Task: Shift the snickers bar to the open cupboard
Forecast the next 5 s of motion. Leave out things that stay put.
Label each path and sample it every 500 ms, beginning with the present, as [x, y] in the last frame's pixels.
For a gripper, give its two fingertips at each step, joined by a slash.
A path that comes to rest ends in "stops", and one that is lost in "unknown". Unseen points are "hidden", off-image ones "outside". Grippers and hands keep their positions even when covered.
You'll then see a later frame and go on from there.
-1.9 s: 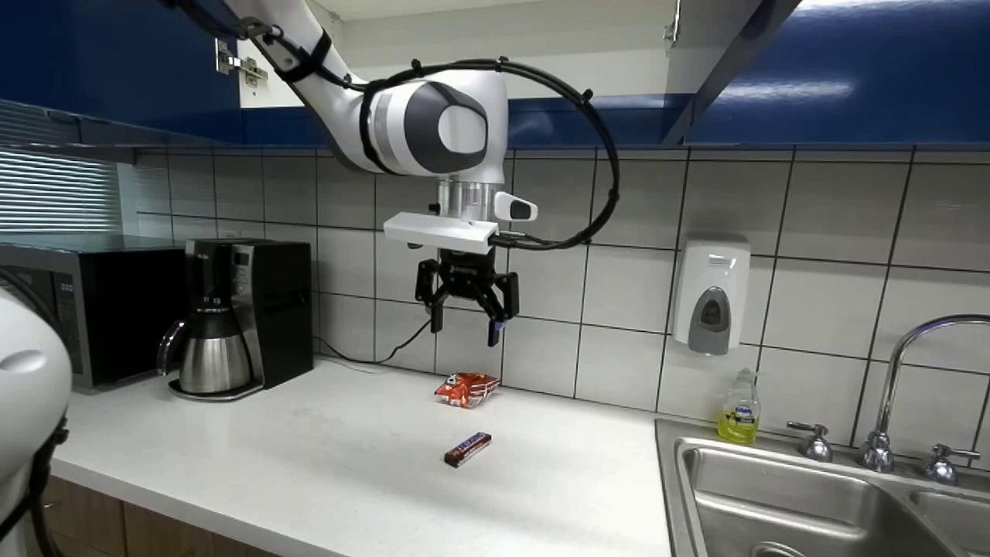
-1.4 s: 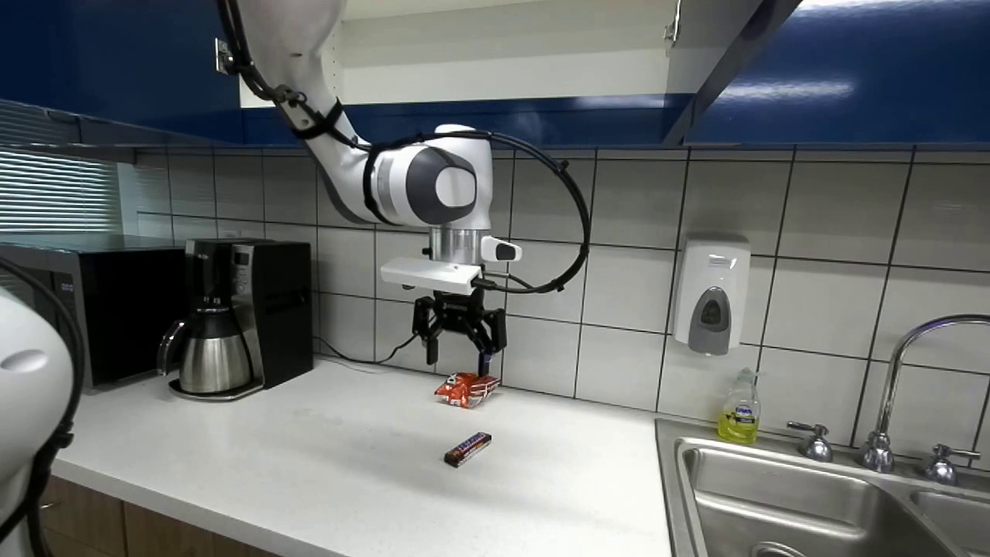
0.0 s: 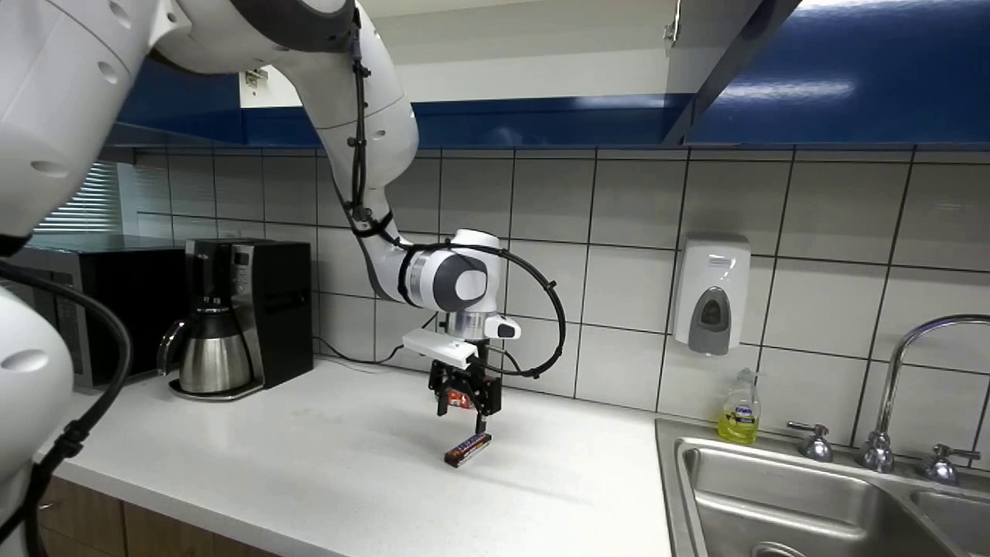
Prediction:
brown Snickers bar: [467, 449] [467, 449] [467, 449] [467, 449] [467, 448] [464, 443] [467, 429] [470, 413] [457, 418] [444, 412] [441, 371]
gripper: [480, 432]/[443, 417] [482, 436]/[446, 421] [481, 447]/[447, 433] [482, 451]/[449, 437] [478, 454]/[453, 443] [470, 448]/[458, 443] [477, 434]/[465, 430] [481, 412]/[469, 409] [470, 418]/[457, 416] [450, 432]/[436, 430] [444, 405]/[428, 404]

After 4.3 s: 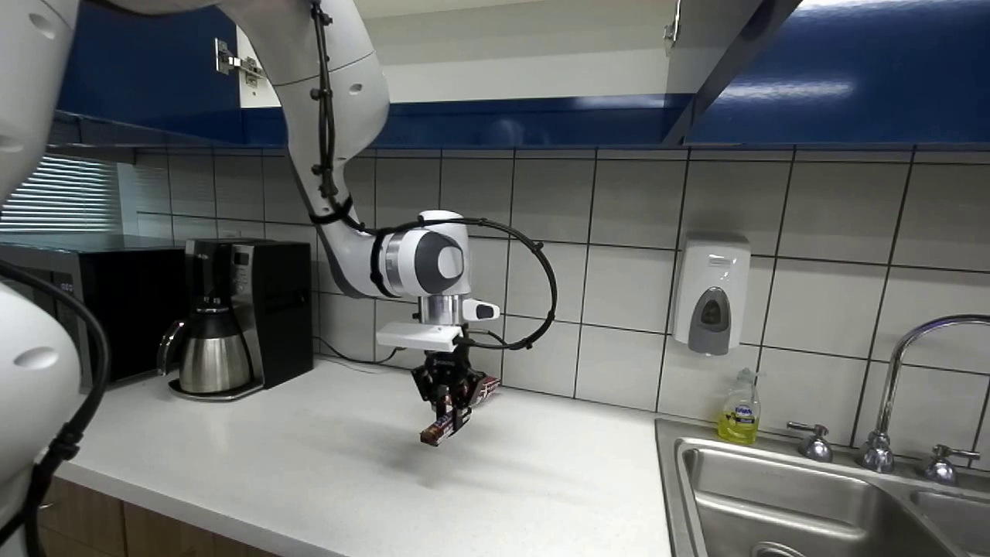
brown Snickers bar: [445, 425] [442, 385] [438, 344] [441, 274] [445, 181] [438, 114] [426, 76] [429, 57] [438, 56] [444, 62] [452, 71]
gripper: [457, 428]/[443, 426] [444, 420]/[428, 419] [447, 368]/[430, 367] [458, 272]/[440, 274] [463, 176]/[445, 180] [453, 108]/[435, 112] [440, 73]/[422, 76] [445, 52]/[427, 55] [452, 55]/[436, 58] [456, 62]/[441, 65] [465, 68]/[451, 70]

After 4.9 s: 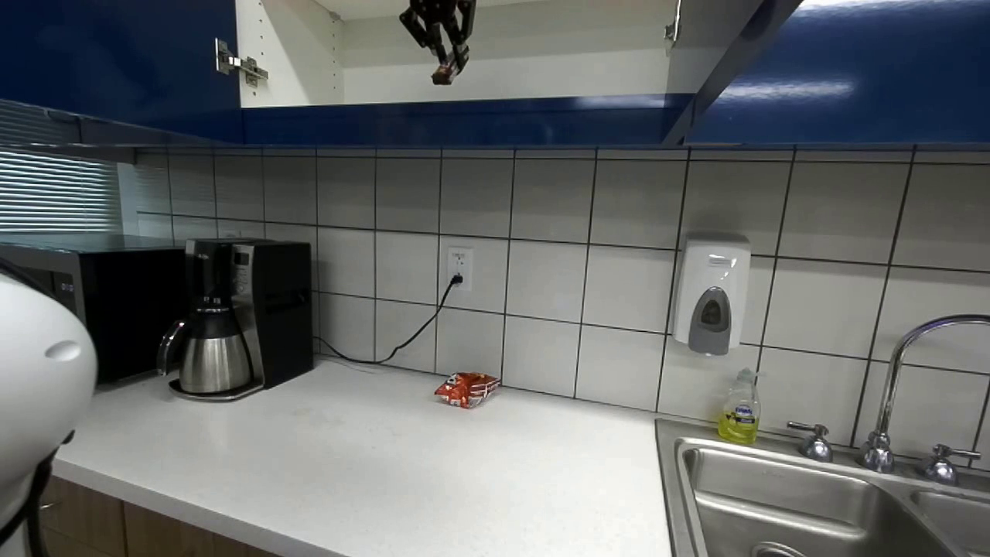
brown Snickers bar: [450, 67] [458, 82] [462, 94] [463, 102] stops
gripper: [462, 67]/[448, 69] [470, 81]/[457, 84] [475, 94]/[462, 96] [488, 94]/[454, 100] [496, 91]/[457, 99] [498, 78]/[458, 87] [492, 73]/[450, 81] [475, 65]/[428, 73] [448, 91]/[396, 96] [424, 143]/[367, 146] [402, 223]/[343, 224]

